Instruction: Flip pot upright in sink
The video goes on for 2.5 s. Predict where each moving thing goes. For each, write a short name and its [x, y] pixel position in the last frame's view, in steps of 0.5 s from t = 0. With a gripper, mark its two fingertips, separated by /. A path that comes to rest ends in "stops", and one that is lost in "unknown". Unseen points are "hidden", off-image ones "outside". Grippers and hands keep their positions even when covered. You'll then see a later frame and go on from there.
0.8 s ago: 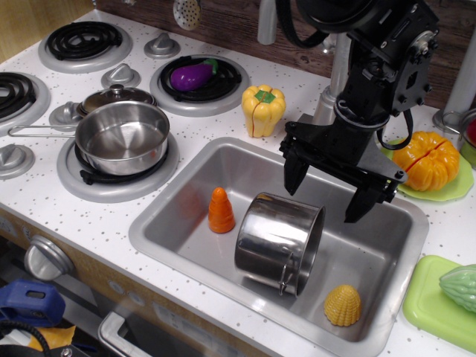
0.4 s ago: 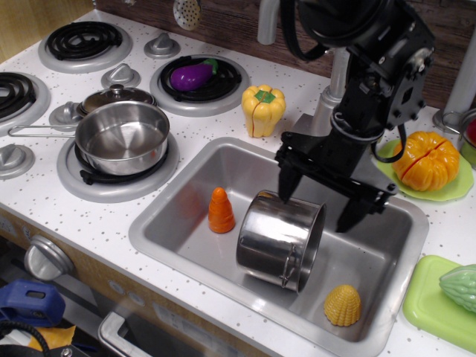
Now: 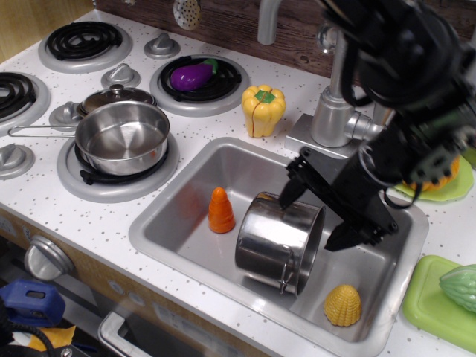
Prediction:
steel pot: [280, 243] [280, 243] [279, 242] [276, 240] [284, 244] [293, 249]
black gripper: [282, 208]/[326, 248] [273, 207]/[309, 250] [272, 204]/[299, 238] [261, 200]/[274, 217] [255, 209]/[263, 217] [253, 218]/[260, 222]

